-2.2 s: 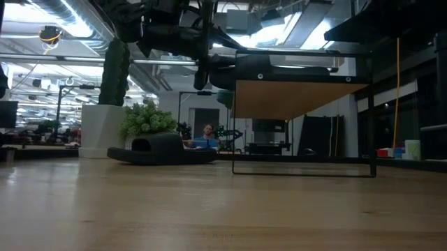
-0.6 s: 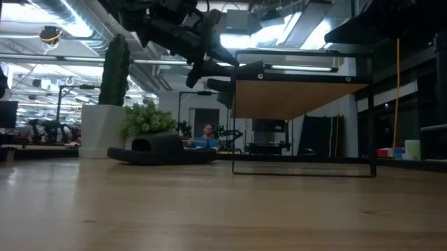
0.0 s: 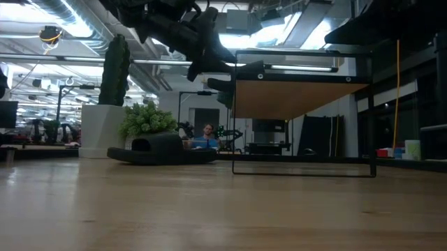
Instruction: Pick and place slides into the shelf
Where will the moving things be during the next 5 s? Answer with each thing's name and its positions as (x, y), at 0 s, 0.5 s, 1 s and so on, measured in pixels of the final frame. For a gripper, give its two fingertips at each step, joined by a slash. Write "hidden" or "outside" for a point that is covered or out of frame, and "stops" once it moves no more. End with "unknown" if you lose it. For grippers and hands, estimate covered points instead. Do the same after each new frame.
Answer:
black slide sandal: (263, 81) (263, 81) (263, 81) (266, 81) (270, 80) (272, 80) (273, 80) (273, 80) (276, 78) (280, 73) (281, 69)
robot's left gripper: (233, 70)/(236, 63) (226, 65)/(226, 64) (230, 64)/(227, 69) (241, 65)/(238, 73) (246, 60)/(243, 68) (249, 70)/(247, 78) (247, 71)/(244, 79) (251, 72)/(249, 80) (253, 65)/(252, 72) (254, 67)/(254, 70) (255, 67)/(254, 67)
robot's right gripper: (325, 39)/(325, 40) (325, 39)/(325, 40) (322, 42)/(321, 43) (320, 45)/(320, 46) stops

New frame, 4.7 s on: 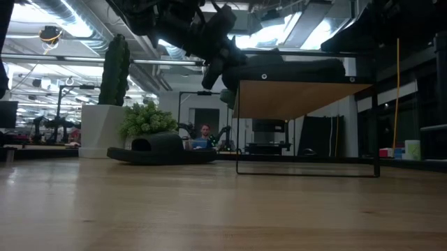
black slide sandal: (281, 70) (281, 68) (286, 75) (287, 75) (287, 76) (287, 77) (289, 78) (289, 79) (286, 79) (282, 81) (280, 82)
robot's left gripper: (254, 67)/(254, 68) (254, 66)/(254, 66) (260, 76)/(260, 76) (258, 74)/(258, 74) (258, 73)/(258, 75) (255, 71)/(255, 79) (259, 71)/(258, 79) (261, 74)/(260, 79) (256, 79)/(256, 80) (254, 78)/(254, 78) (252, 77)/(252, 77)

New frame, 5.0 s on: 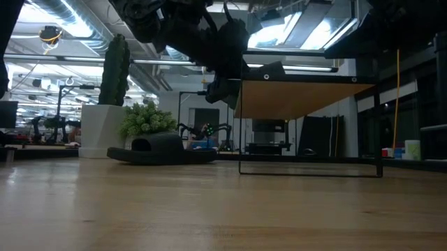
black slide sandal: (280, 82) (279, 82) (279, 82) (279, 83) (278, 83) (276, 82) (273, 76) (272, 79) (273, 82) stops
robot's left gripper: (252, 77)/(252, 77) (250, 77)/(250, 77) (251, 75)/(251, 75) (250, 74)/(250, 74) (249, 74)/(249, 74) (246, 73)/(246, 73) (245, 66)/(245, 66) (244, 71)/(244, 71) (244, 76)/(244, 77) (249, 71)/(248, 78) (245, 72)/(244, 81)

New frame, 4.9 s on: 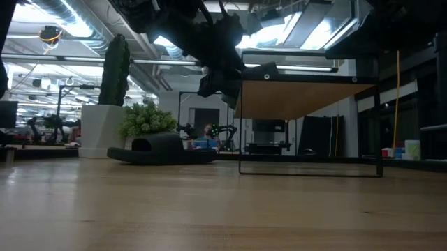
robot's left gripper: (245, 70)/(244, 79) (243, 72)/(242, 79) (236, 64)/(235, 72) (206, 40)/(208, 45) (174, 48)/(177, 50) (155, 61)/(160, 59) (151, 81)/(156, 77) (150, 91)/(156, 86) (138, 117)/(143, 110) (139, 135)/(145, 127) (141, 139)/(147, 132)
robot's right gripper: (326, 58)/(325, 59) (326, 58)/(326, 59) (326, 58)/(326, 59) (326, 59)/(326, 60) (326, 59)/(326, 60) (326, 58)/(325, 59) (322, 18)/(321, 19) (329, 3)/(329, 4) (331, 12)/(330, 13) (331, 12)/(330, 13) (332, 19)/(331, 20)

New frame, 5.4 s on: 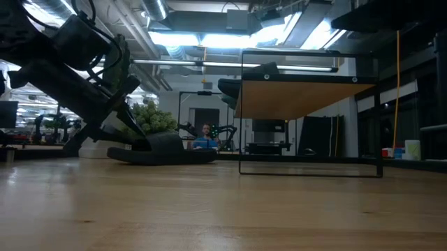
black slide sandal: (162, 151) (162, 151) (165, 150) (167, 149) (170, 147) (174, 134) (169, 113) (162, 86) (168, 59) (184, 35) (216, 18)
robot's left gripper: (138, 143)/(144, 137) (140, 142)/(146, 135) (141, 141)/(147, 135) (141, 141)/(146, 135) (150, 128)/(150, 128) (160, 109)/(160, 109) (157, 73)/(157, 73) (144, 71)/(144, 71) (150, 30)/(150, 30) (159, 10)/(159, 10) outside
robot's right gripper: (333, 24)/(332, 25) (333, 25)/(332, 26) (333, 25)/(332, 26) (333, 27)/(332, 28) (333, 28)/(332, 28) (333, 28)/(332, 28) (333, 28)/(332, 28) (333, 27)/(332, 28) (332, 22)/(331, 23) outside/(331, 1) outside/(331, 1)

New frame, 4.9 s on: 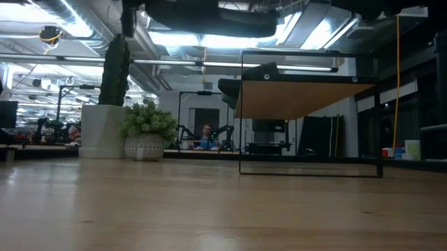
black slide sandal: (208, 18) (249, 20) (267, 36) (270, 43) (274, 54) (282, 59) (284, 60) (286, 61) (287, 63) stops
robot's left gripper: outside outside (235, 9)/(235, 9) (238, 20)/(238, 20) (242, 23)/(242, 23) (251, 31)/(251, 31) (252, 27)/(252, 27) (252, 26)/(252, 26) (253, 39)/(253, 39) (251, 49)/(251, 49) (249, 57)/(251, 49)
robot's right gripper: outside/(331, 1) outside/(331, 1) outside outside outside outside stops

